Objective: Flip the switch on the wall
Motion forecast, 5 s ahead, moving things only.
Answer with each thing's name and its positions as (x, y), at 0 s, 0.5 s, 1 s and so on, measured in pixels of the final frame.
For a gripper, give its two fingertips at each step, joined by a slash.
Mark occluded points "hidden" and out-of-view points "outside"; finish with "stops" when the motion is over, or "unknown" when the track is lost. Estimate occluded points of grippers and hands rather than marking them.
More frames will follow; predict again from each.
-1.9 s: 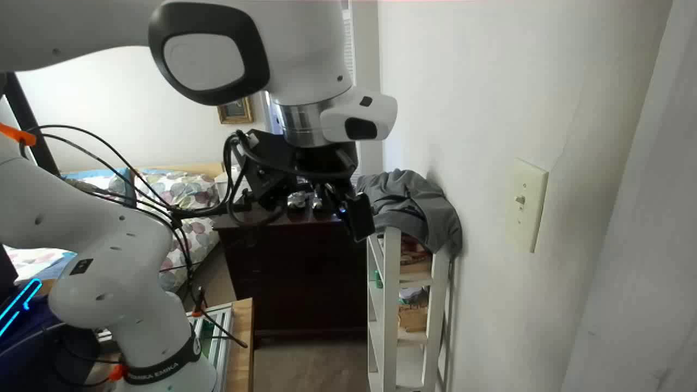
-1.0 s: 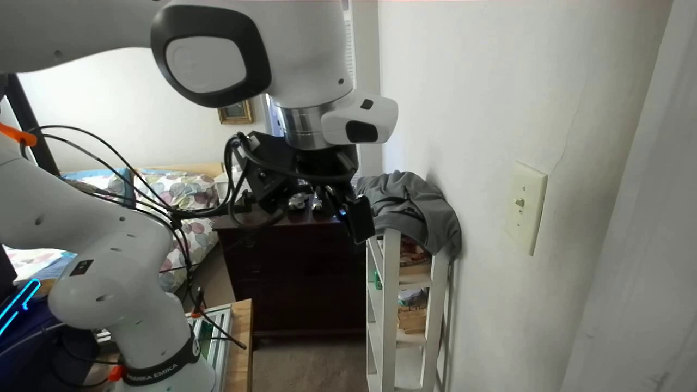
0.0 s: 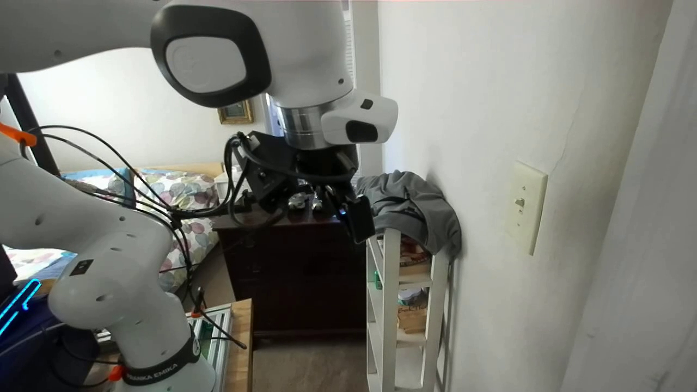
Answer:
gripper: (359, 250)/(333, 218) (359, 250)/(333, 218) (376, 234)/(345, 215) (415, 184)/(375, 193) (456, 146)/(415, 181) (473, 162)/(433, 201) (475, 173)/(436, 213) (482, 173)/(442, 214) (494, 176)/(455, 216) (502, 175)/(463, 215) (507, 174)/(468, 216)

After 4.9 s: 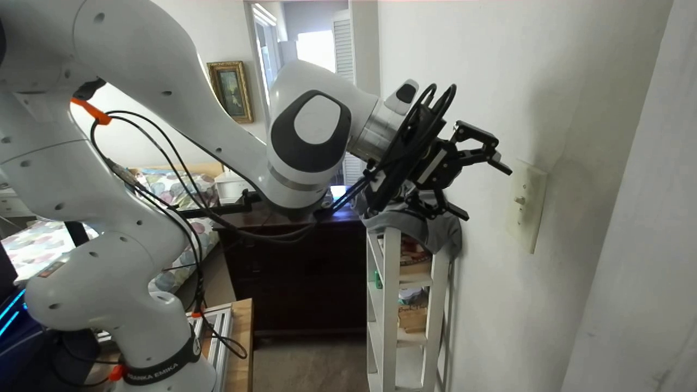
gripper: (506, 174)/(467, 215) (506, 172)/(468, 214) (504, 177)/(467, 218) (504, 188)/(467, 227) (504, 192)/(466, 230) (495, 164)/(461, 205) (507, 175)/(467, 217) (500, 184)/(461, 222) (500, 188)/(462, 224) (509, 190)/(470, 227) (516, 192)/(476, 228)

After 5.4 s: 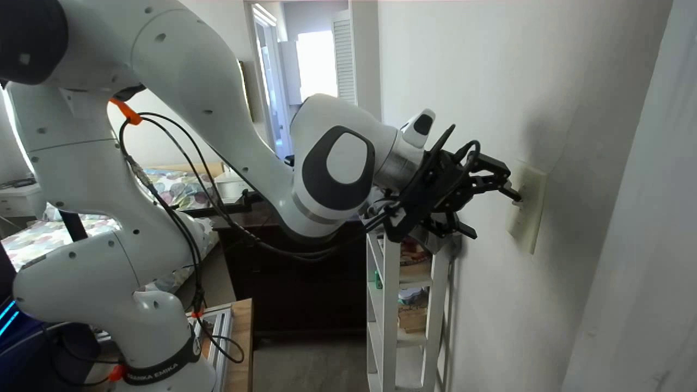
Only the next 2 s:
gripper: (514, 200)/(474, 234) (513, 205)/(473, 238) (508, 205)/(470, 236) (464, 186)/(432, 214) (426, 194)/(396, 218)

